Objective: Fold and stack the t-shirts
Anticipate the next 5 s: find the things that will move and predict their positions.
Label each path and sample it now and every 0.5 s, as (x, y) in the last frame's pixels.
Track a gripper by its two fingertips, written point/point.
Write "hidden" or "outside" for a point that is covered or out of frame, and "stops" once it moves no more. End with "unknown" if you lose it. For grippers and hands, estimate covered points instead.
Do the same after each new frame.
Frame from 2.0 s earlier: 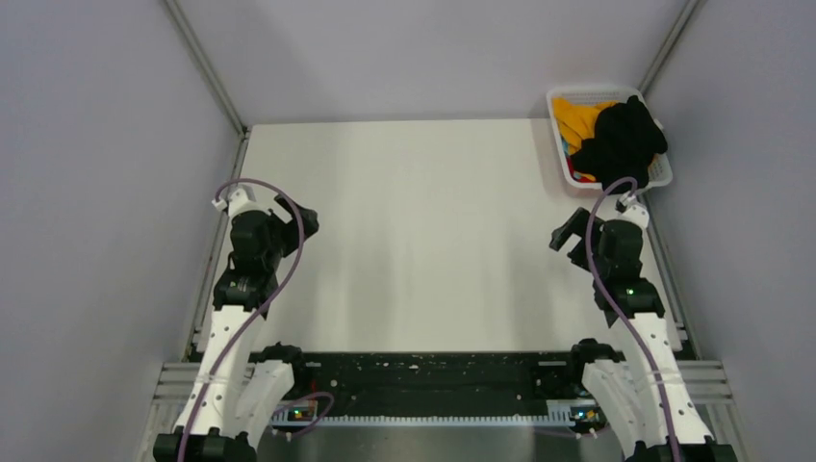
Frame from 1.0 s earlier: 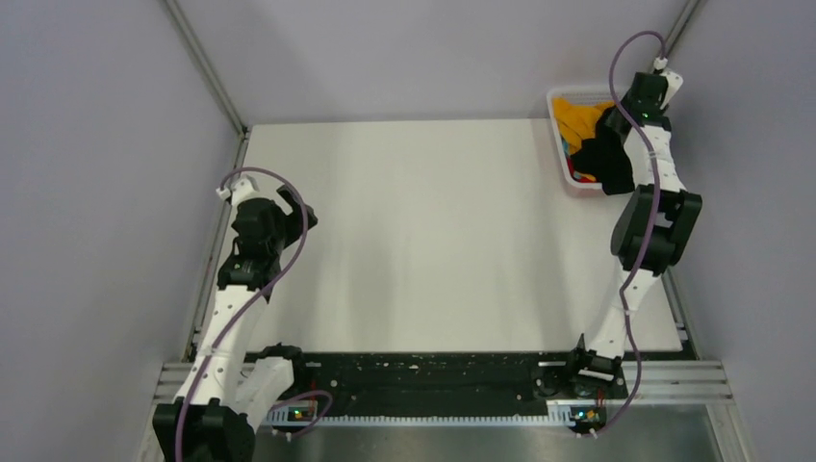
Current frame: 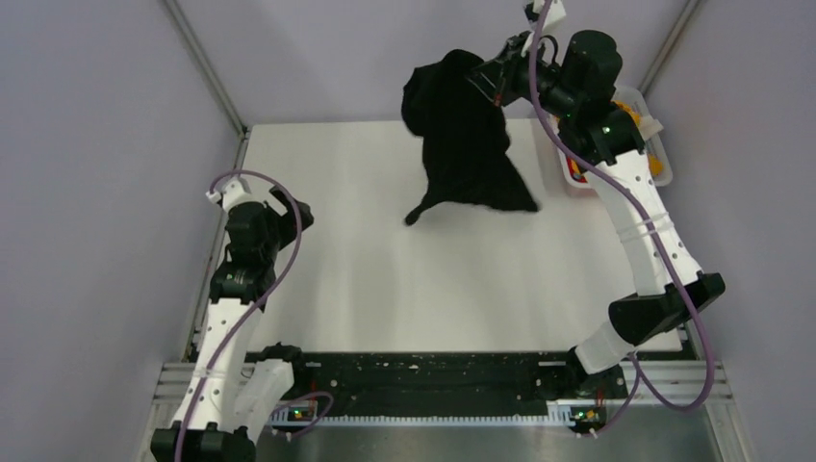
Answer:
black t-shirt: (464, 140) (436, 217) (451, 260) (452, 260) (454, 256) (456, 234) (440, 197) (440, 239) (442, 251) (445, 231) (445, 231)
robot's left gripper: (276, 227)/(305, 205) (278, 243)/(306, 220) (332, 288)/(360, 271) (359, 296)/(381, 286) (367, 283)/(367, 283) (339, 217)/(339, 217) (260, 177)/(260, 177) (260, 158)/(260, 158) (294, 222)/(326, 209) (299, 249)/(331, 230) (301, 321)/(323, 300)
robot's right gripper: (466, 70)/(467, 70) (497, 201)/(513, 201) (524, 219)/(564, 226) (524, 218)/(561, 229) (532, 220)/(542, 224) (555, 169)/(557, 170) (623, 125)/(624, 124) (612, 118)/(613, 118) (506, 189)/(541, 195) (521, 201)/(557, 212) (533, 238)/(567, 256)

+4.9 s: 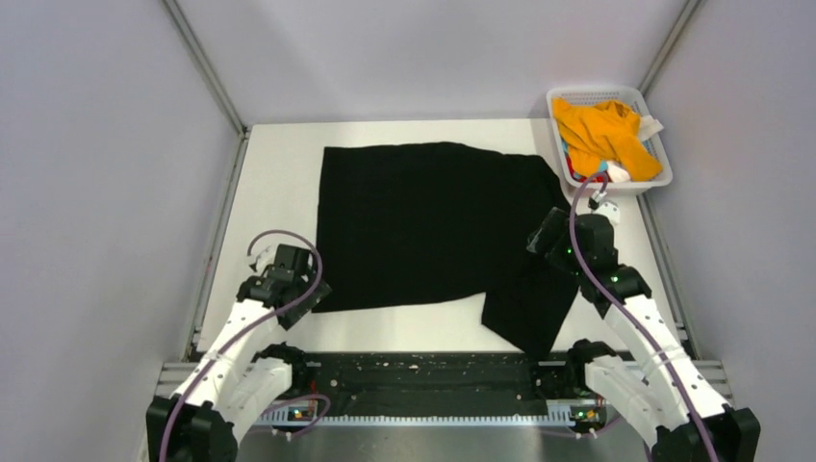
black t-shirt: (445, 231) (445, 231) (445, 231) (445, 231) (443, 229) (442, 226) (442, 224) (442, 223) (442, 222) (436, 211) (436, 198)
robot's left gripper: (298, 317)/(323, 294) (313, 322)/(326, 307) (316, 310)/(324, 301) (320, 297)/(320, 297) (311, 289)/(311, 289) (311, 279)/(311, 279) (311, 267)/(311, 267) (312, 272)/(312, 272) (311, 272)/(311, 272) (296, 235)/(296, 235) (233, 181)/(233, 181)
robot's right gripper: (533, 236)/(567, 253) (533, 240)/(566, 259) (535, 244)/(569, 262) (536, 246)/(571, 263) (512, 295)/(549, 304) (502, 318)/(537, 323) (500, 288)/(534, 292) (511, 321)/(540, 325) (519, 321)/(520, 321) (524, 236)/(525, 236) (602, 138)/(603, 139)

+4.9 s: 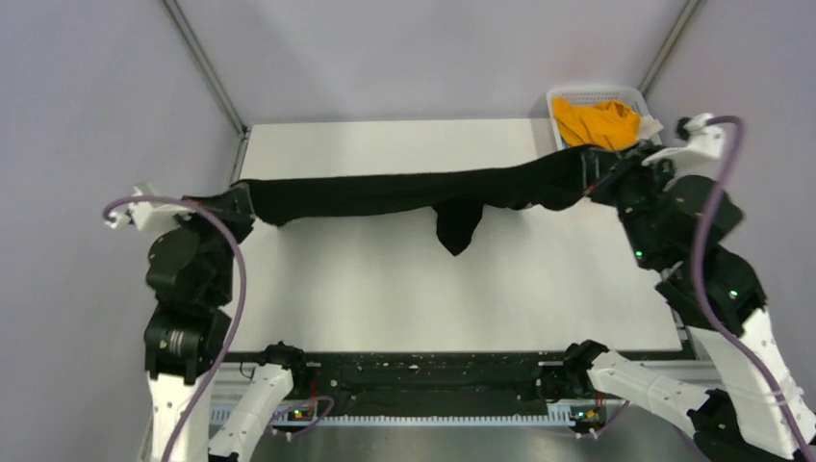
black t-shirt: (433, 194) (451, 227) (421, 282) (421, 281) (424, 280) (422, 260) stops
robot's left gripper: (242, 183)/(242, 183) (135, 212)/(135, 212) (178, 153)/(178, 153) (288, 195)/(288, 195) (297, 186)/(297, 186) (287, 170)/(308, 148) (294, 177)/(318, 154) (312, 214)/(335, 192) (310, 220)/(334, 198) stops
robot's right gripper: (589, 147)/(590, 148) (747, 97)/(748, 96) (647, 75)/(649, 75) (547, 146)/(548, 146) (514, 159)/(515, 160) (498, 133)/(513, 136) (474, 160)/(504, 168) (457, 162)/(484, 171) (455, 161)/(483, 170) (459, 175)/(487, 183) (447, 147)/(473, 155)

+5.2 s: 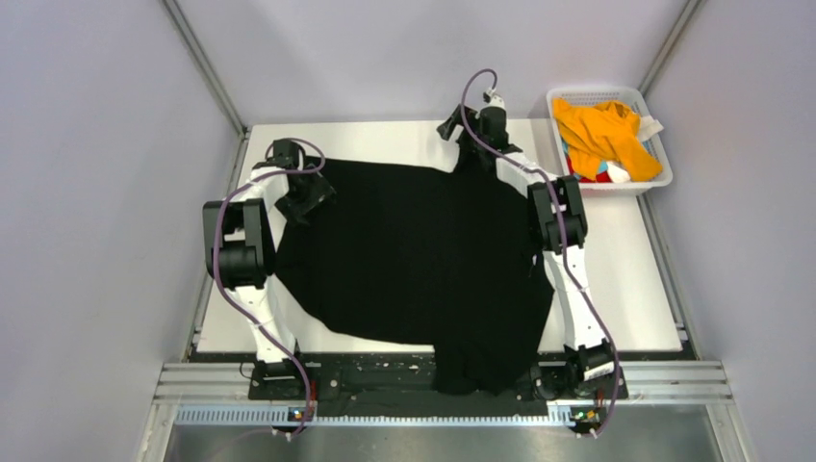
robot's left gripper: (308, 223)/(333, 202) (311, 220)/(336, 199) (328, 262)/(358, 245) (298, 303)/(326, 279) (287, 301)/(317, 278) (292, 296)/(322, 281) (274, 303)/(301, 289) (261, 317)/(288, 301) (283, 284)/(312, 257) (315, 221)/(344, 204) (320, 200)/(347, 185)
robot's right gripper: (436, 130)/(459, 139) (440, 141)/(467, 148) (463, 187)/(493, 194) (471, 216)/(502, 225) (472, 216)/(503, 226) (477, 217)/(508, 227) (480, 214)/(510, 225) (482, 213)/(512, 224) (482, 213)/(511, 223) (492, 210)/(524, 219) (488, 188)/(520, 195)

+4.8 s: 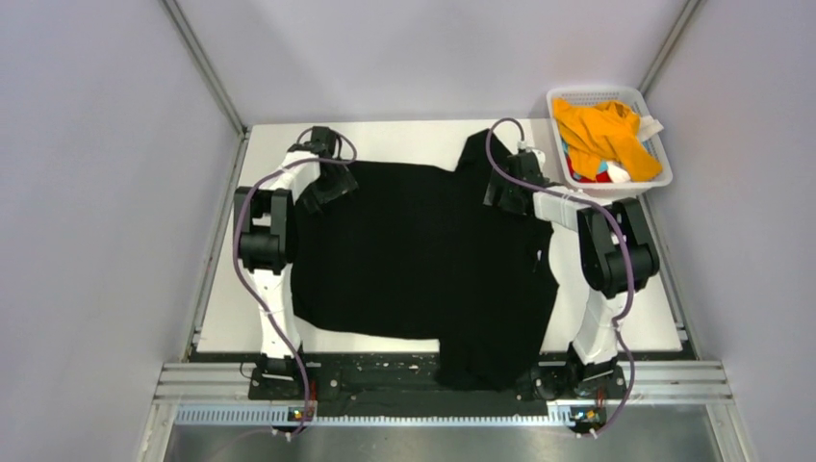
black t-shirt: (425, 255) (423, 237) (420, 226) stops
robot's left gripper: (322, 212)/(350, 197) (317, 193)/(342, 175) (311, 186)/(336, 167) (303, 248)/(330, 225) (294, 287)/(321, 264) (276, 306)/(300, 280) (286, 309)/(300, 288) (294, 295)/(298, 289) stops
robot's right gripper: (491, 199)/(523, 207) (484, 170)/(516, 177) (482, 154)/(514, 159) (503, 195)/(537, 204) (505, 220)/(540, 228) (500, 241)/(536, 247) (502, 248)/(538, 254) (504, 251)/(541, 256) (478, 307)/(512, 295) (475, 356)/(496, 340) (482, 343)/(484, 342)

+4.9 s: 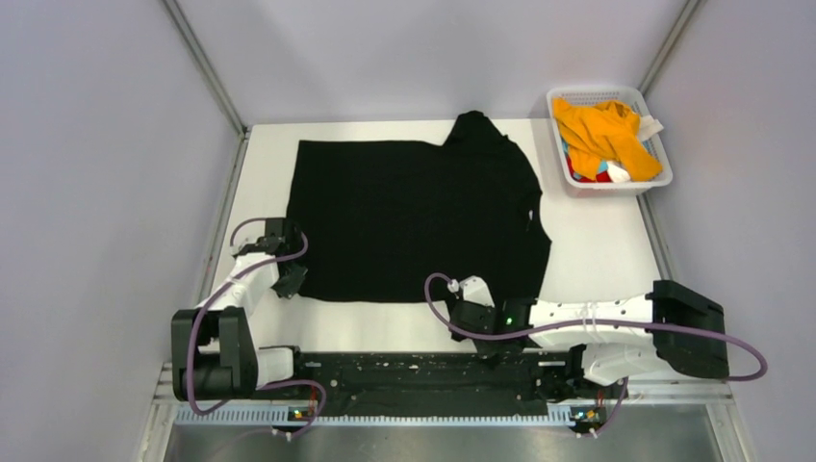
black t-shirt: (420, 226) (422, 240) (422, 232) (422, 220) (420, 215) (418, 211) (418, 209) (418, 209) (421, 216) (431, 247) (435, 262)
robot's left gripper: (295, 290)/(295, 290) (290, 304)/(290, 304) (295, 290)/(295, 290) (295, 268)/(295, 268) (296, 249)/(296, 249) (298, 240)/(298, 240) (288, 238)/(306, 213) (292, 230)/(314, 203) (309, 243)/(331, 218) (317, 285)/(336, 257) (318, 305)/(336, 275)
robot's right gripper: (482, 343)/(484, 343) (492, 362)/(493, 361) (483, 303)/(484, 303) (492, 259)/(493, 258) (497, 234)/(498, 233) (491, 216)/(492, 215) (476, 200)/(493, 184) (470, 202)/(505, 191) (472, 239)/(506, 239) (492, 272)/(527, 278) (501, 284)/(537, 292)

